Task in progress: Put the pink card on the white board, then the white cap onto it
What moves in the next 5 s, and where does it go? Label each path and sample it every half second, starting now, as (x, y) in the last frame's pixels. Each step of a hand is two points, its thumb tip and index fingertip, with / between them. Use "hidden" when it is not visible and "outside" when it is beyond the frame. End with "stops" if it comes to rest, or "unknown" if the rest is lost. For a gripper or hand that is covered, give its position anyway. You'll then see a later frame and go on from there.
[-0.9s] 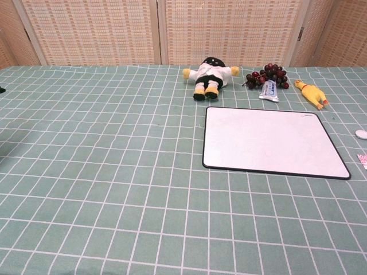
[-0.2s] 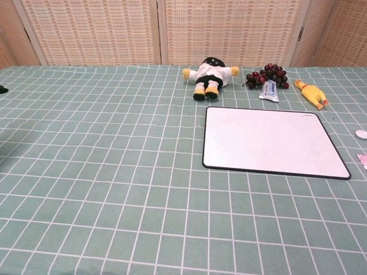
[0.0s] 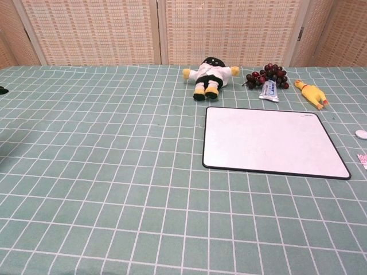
pink patterned card: (366, 163) (366, 163) (366, 163) (366, 163) (366, 163) (366, 163) (366, 160) (343, 128) (297, 129) (275, 137) (275, 137)
right hand: outside outside outside outside outside outside outside (360, 140)/(346, 120) (313, 139)/(301, 121) (291, 143)/(274, 113) (351, 127)/(335, 100)

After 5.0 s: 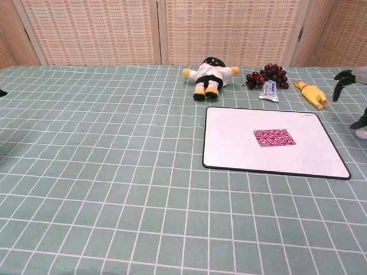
white round cap: (362, 135) (362, 135) (362, 135) (362, 135) (362, 135) (362, 135) (362, 135) (362, 132) (318, 125) (294, 124) (287, 131)
right hand: (351, 127)/(335, 100) outside outside (366, 141)/(363, 124) (366, 140)/(361, 127) (365, 139)/(360, 129) (364, 141)/(358, 130) (364, 137)/(360, 128) (320, 131)/(314, 120) (296, 131)/(291, 119) (290, 137)/(283, 124)

